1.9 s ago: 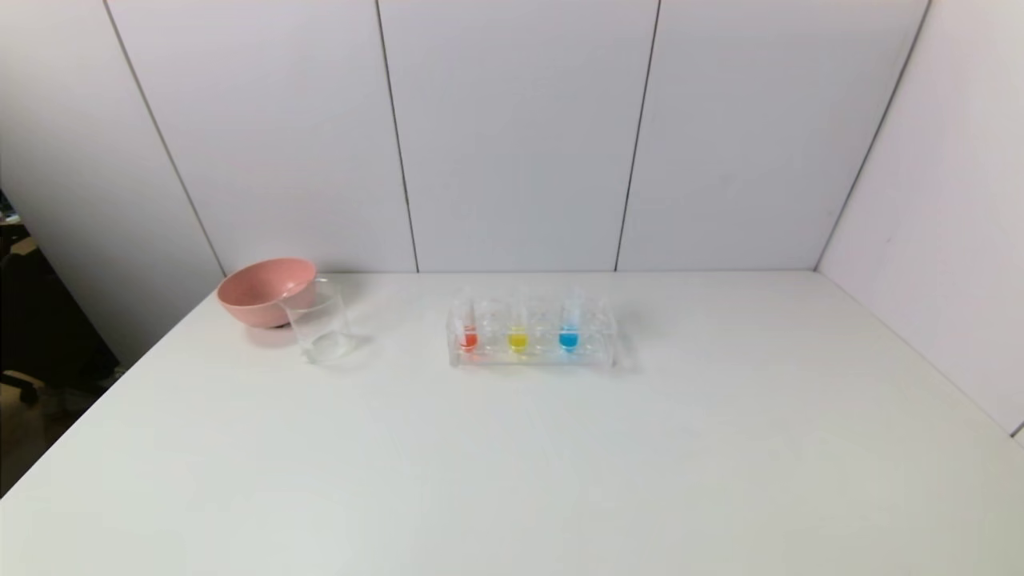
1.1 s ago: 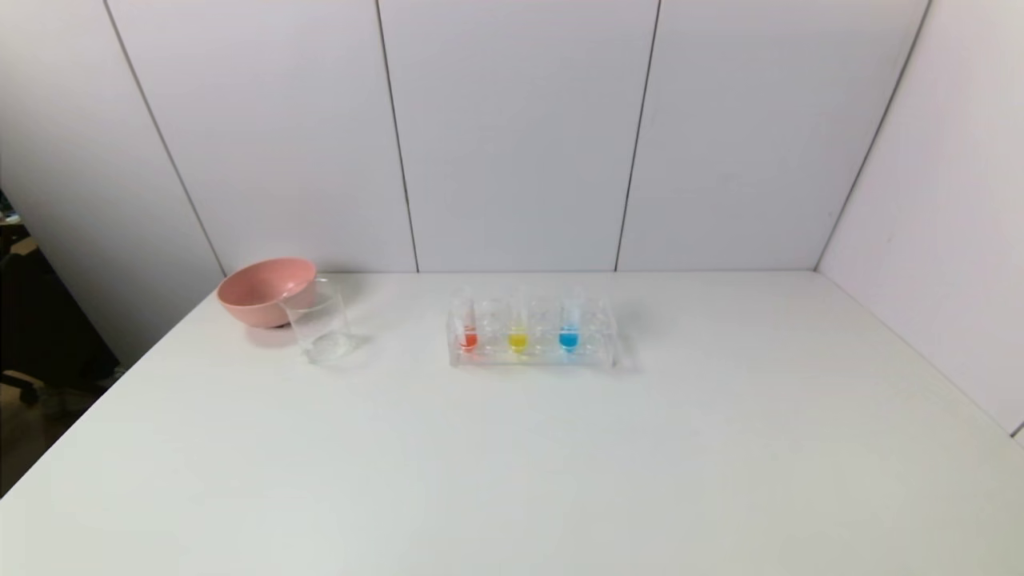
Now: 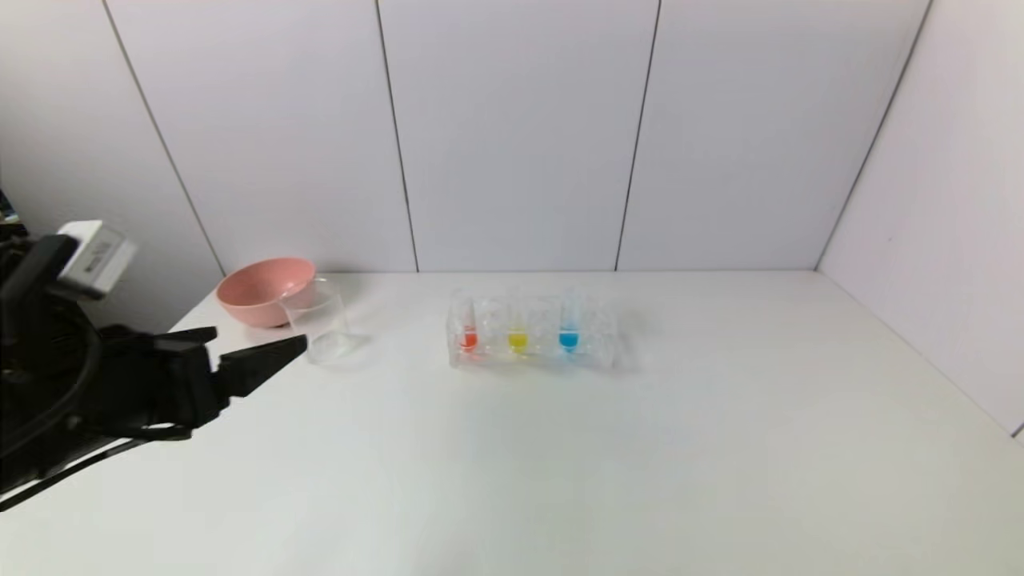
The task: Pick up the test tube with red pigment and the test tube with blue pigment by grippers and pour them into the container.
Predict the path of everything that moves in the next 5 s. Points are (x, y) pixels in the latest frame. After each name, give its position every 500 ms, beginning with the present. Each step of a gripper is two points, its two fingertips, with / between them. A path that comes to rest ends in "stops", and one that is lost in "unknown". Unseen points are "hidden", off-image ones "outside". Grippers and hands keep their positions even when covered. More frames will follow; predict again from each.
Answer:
robot's left gripper: (199, 338)/(281, 344) (351, 315)/(435, 313) (403, 326)/(483, 322) (418, 320)/(491, 316) (430, 303)/(498, 303) (431, 311)/(498, 312) (447, 307)/(484, 307) (457, 308)/(472, 307) (453, 284)/(469, 284) (448, 252)/(464, 251) (424, 249)/(441, 249)

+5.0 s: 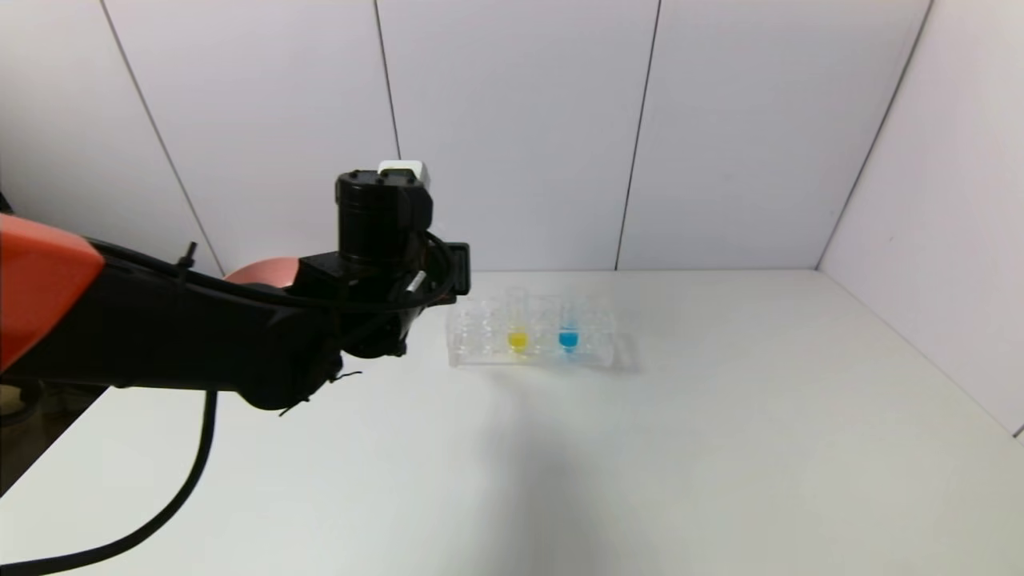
test tube with red pigment: hidden (348, 277) (243, 286) (230, 283) (245, 261) (266, 262) (260, 265) (253, 267) (250, 267) (265, 266) (262, 269)
robot's left gripper: (424, 249)/(441, 249) (324, 258)/(340, 259) (223, 267)/(235, 270) (215, 265)/(226, 268) (236, 234)/(247, 236) (261, 238)/(273, 242) (259, 246)/(269, 254) (263, 247)/(270, 259) (258, 254)/(261, 268) (281, 255)/(283, 269) (283, 262)/(284, 276)

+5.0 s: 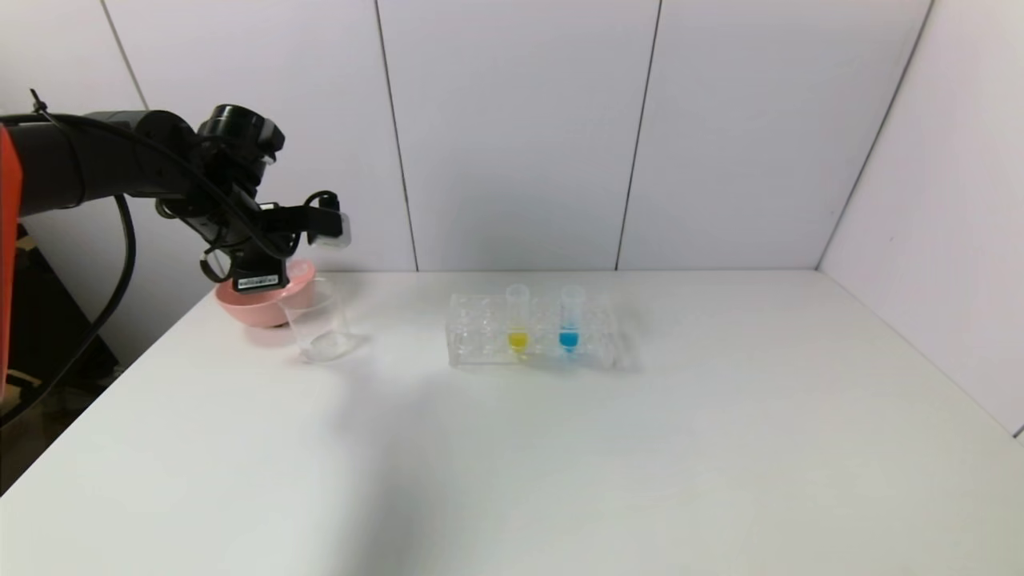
robot's left gripper: (283, 262)/(284, 276) (279, 259)/(280, 273) (277, 257)/(278, 272) (274, 256)/(274, 271) (269, 261)/(269, 275) (265, 262)/(264, 276) (264, 260)/(263, 275) (261, 256)/(259, 271) (265, 254)/(263, 269) (266, 252)/(264, 267) (274, 252)/(276, 266)

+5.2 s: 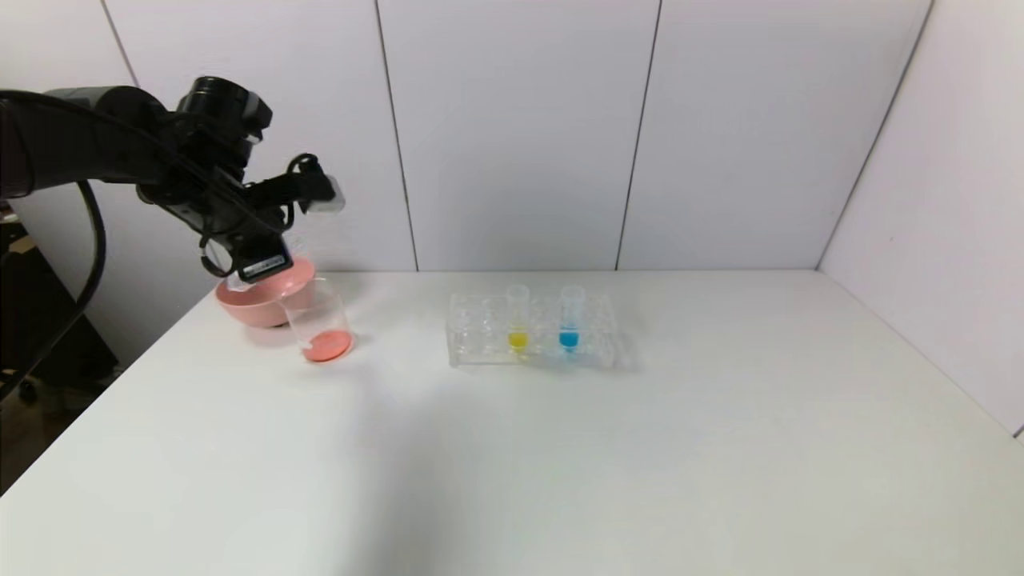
test tube with red pigment: (266, 262) (255, 268) (213, 257) (192, 243) (227, 247) (249, 263) (269, 296) (278, 294) hidden hidden (288, 294)
robot's left gripper: (278, 246)/(284, 259) (255, 245)/(270, 250) (188, 250)/(208, 248) (166, 227)/(186, 223) (213, 230)/(229, 227) (215, 239)/(245, 234) (196, 243)/(267, 230) (218, 245)/(299, 236) (314, 312)/(400, 302) (431, 308)/(527, 298) (522, 326)/(614, 324)

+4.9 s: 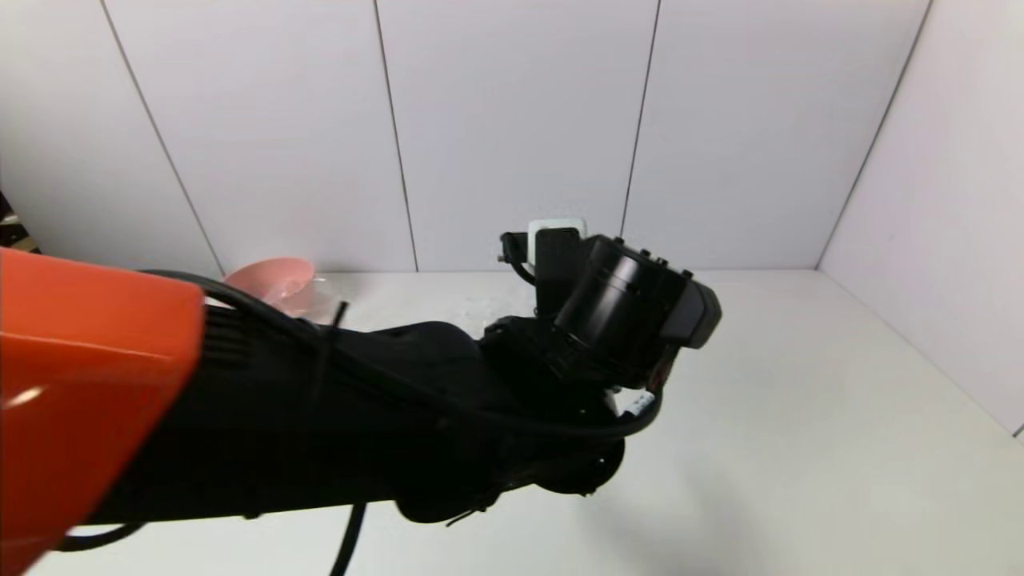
test tube with blue pigment: hidden (570, 322) (570, 322) (570, 322) (570, 322) (570, 322) hidden hidden hidden hidden (470, 290)
robot's left gripper: (516, 321)/(609, 318) (553, 344)/(638, 345) (547, 325)/(623, 326) (547, 310)/(615, 312) (542, 304)/(607, 305) (546, 304)/(603, 305) (568, 303)/(584, 303) (570, 298)/(585, 298) (569, 262)/(586, 262) (572, 251)/(590, 250) (532, 269)/(550, 272)

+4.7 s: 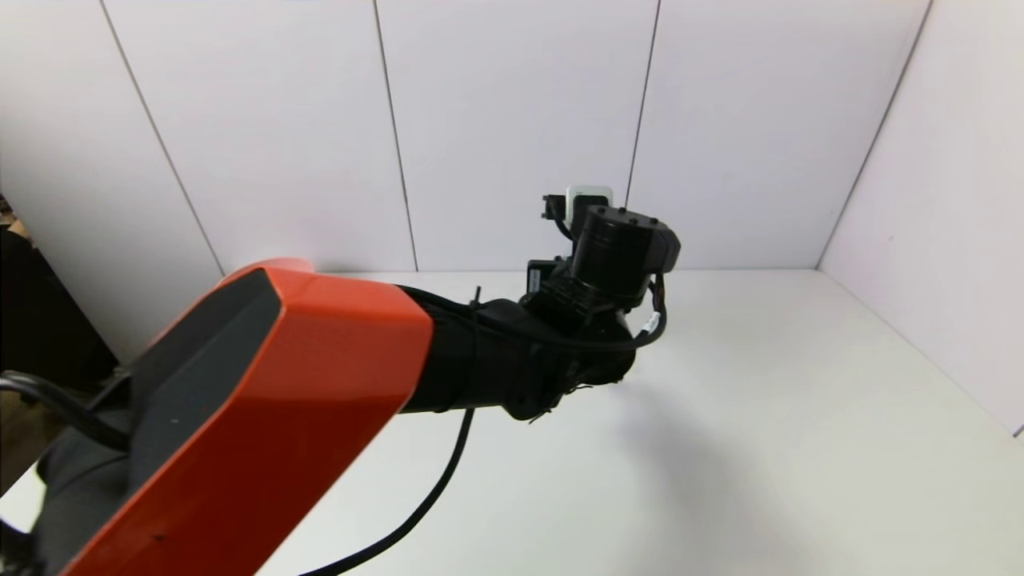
test tube with blue pigment: hidden (457, 289) (256, 286) (247, 283) (237, 280) (228, 278) (229, 283) (236, 283) (246, 279) stops
robot's left gripper: (564, 260)/(582, 261) (455, 266)/(472, 270) (259, 258)/(271, 263) (211, 252)/(220, 257) (225, 222)/(234, 226) (241, 260)/(249, 267) (247, 272)/(252, 283) (256, 273)/(259, 286) (265, 269)/(267, 284) (270, 271)/(272, 286) (261, 273)/(262, 287)

